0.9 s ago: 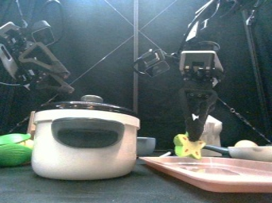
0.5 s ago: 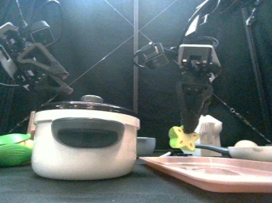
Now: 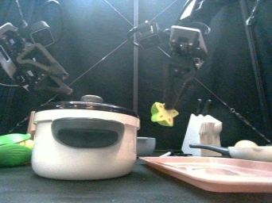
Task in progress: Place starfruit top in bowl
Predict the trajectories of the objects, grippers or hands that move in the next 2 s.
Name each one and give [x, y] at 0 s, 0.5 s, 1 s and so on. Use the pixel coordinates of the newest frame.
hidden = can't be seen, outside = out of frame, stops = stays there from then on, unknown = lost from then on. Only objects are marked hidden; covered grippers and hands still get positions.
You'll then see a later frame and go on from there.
yellow-green starfruit top: [164, 114] [139, 110] hidden hidden hidden
robot's right gripper: [172, 94] [146, 97] [140, 115] [140, 122] [140, 121]

